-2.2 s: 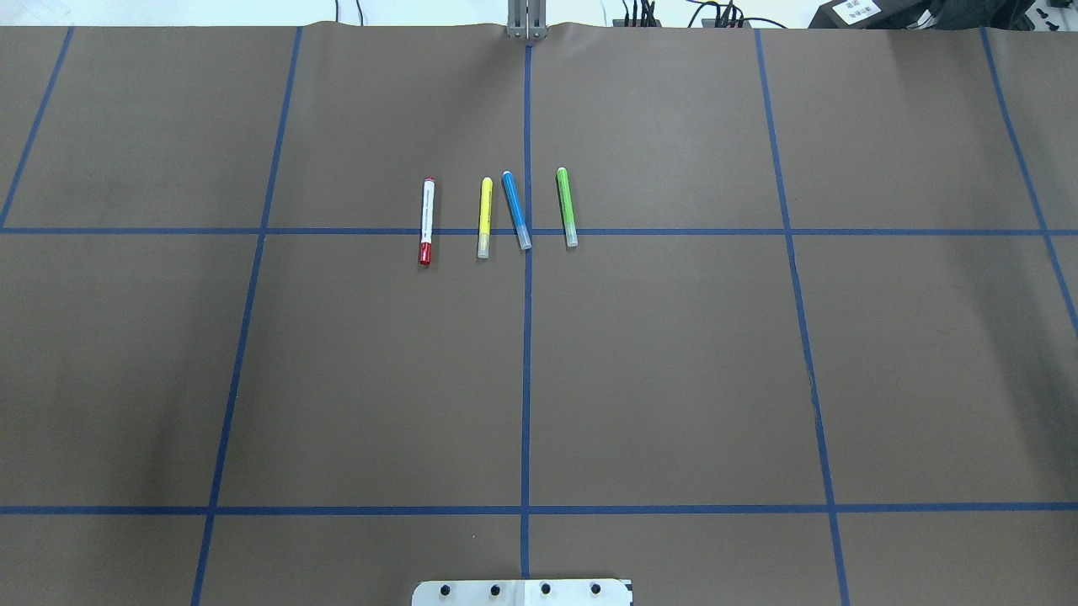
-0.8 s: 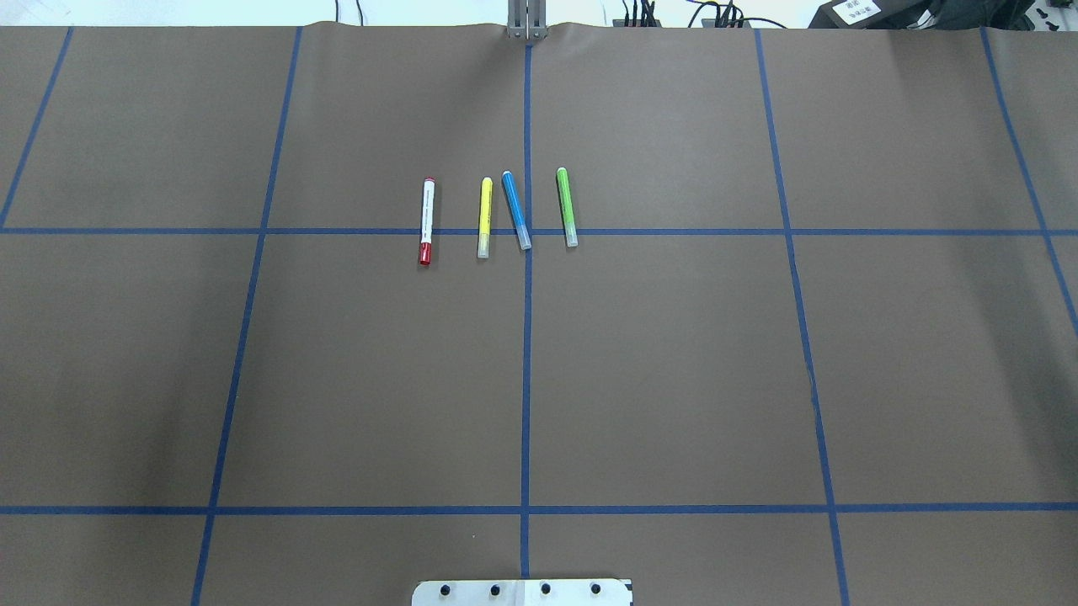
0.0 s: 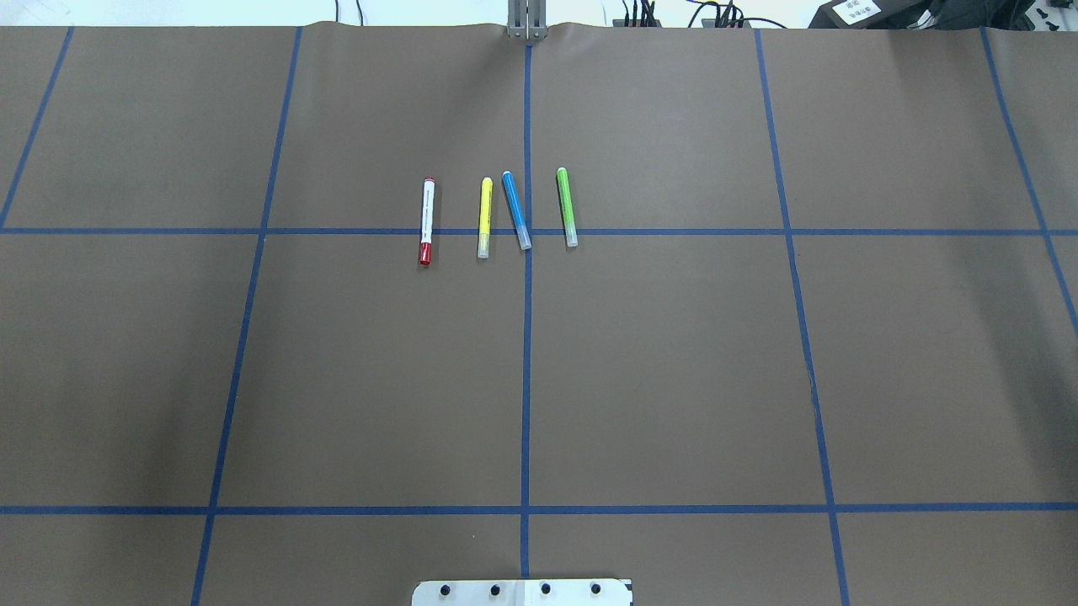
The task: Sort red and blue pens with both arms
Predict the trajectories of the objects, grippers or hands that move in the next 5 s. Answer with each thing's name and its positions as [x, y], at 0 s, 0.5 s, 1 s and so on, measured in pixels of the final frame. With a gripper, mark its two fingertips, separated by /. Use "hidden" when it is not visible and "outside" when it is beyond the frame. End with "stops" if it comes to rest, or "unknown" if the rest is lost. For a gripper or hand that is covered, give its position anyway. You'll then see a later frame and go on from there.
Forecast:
white marker with red cap: [426, 222] [426, 222] [426, 222] [426, 222] [426, 222] [426, 222] [426, 222] [426, 222] [426, 222] [425, 217] [423, 201]
robot's left gripper: outside outside [10, 117]/[74, 143] [203, 117]/[261, 143] [329, 144]/[379, 154] [382, 192]/[442, 199] [400, 225]/[457, 229] [405, 232]/[452, 234] [415, 240]/[447, 242] [418, 243]/[443, 243] [423, 238]/[433, 238]
robot's right gripper: outside outside [1029, 167]/outside [969, 173]/[1031, 170] [894, 170]/[954, 167] [836, 162]/[898, 163] [806, 163]/[868, 163] [795, 157]/[856, 158] stops

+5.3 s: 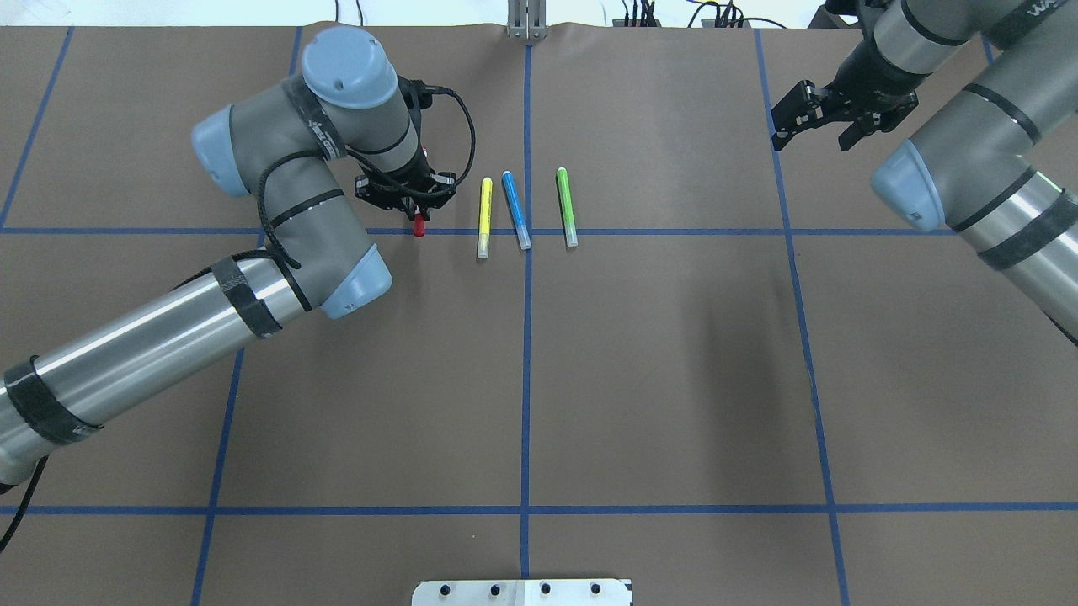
white marker with red cap: [421, 192] [391, 151] [333, 109] [314, 106] [294, 104] [287, 103] [286, 103] [285, 103] [283, 103] [268, 101] [163, 77]
blue pen: [515, 210] [515, 210] [515, 210] [515, 210] [515, 210] [515, 210] [515, 210] [515, 210] [518, 205] [536, 171] [695, 142]
robot's left gripper: [411, 208]/[422, 207] [375, 155]/[386, 154] [322, 134]/[334, 133] [287, 130]/[299, 130] [282, 129]/[294, 129] [282, 129]/[293, 129] [281, 130]/[293, 129] [281, 129]/[292, 129] [281, 129]/[292, 128] [267, 130]/[278, 128] [168, 112]/[180, 111]
robot's right gripper: [769, 148]/[830, 148] [657, 164]/[720, 164] [547, 177]/[609, 172] [504, 203]/[560, 195] [506, 225]/[552, 217] [510, 235]/[550, 228] [518, 242]/[537, 238] [521, 245]/[538, 242] [522, 242]/[532, 240] [532, 208]/[543, 206] [697, 186]/[708, 182]

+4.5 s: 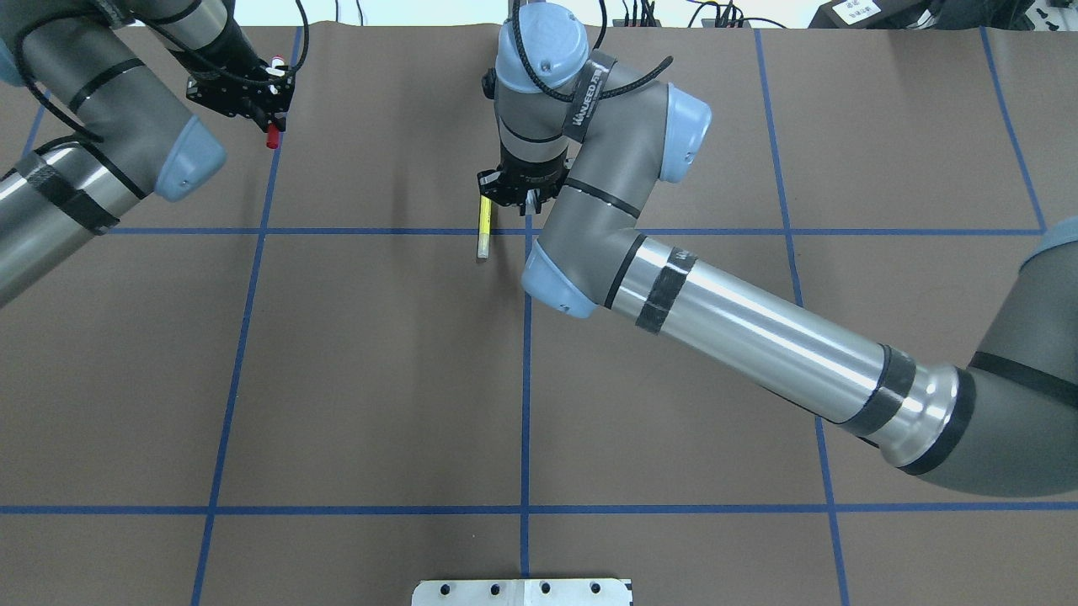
white marker with red cap: [276, 103] [172, 79] hidden hidden hidden hidden hidden hidden hidden hidden hidden
blue pen: [524, 173] [682, 145] [854, 142] [1034, 154] hidden hidden hidden hidden hidden hidden hidden
robot's left gripper: [271, 129]/[282, 128] [179, 115]/[192, 114] [31, 74]/[47, 78] outside outside outside outside outside outside outside outside
robot's right gripper: [527, 210]/[538, 208] [680, 189]/[692, 185] [889, 149]/[900, 142] outside outside outside outside outside stops

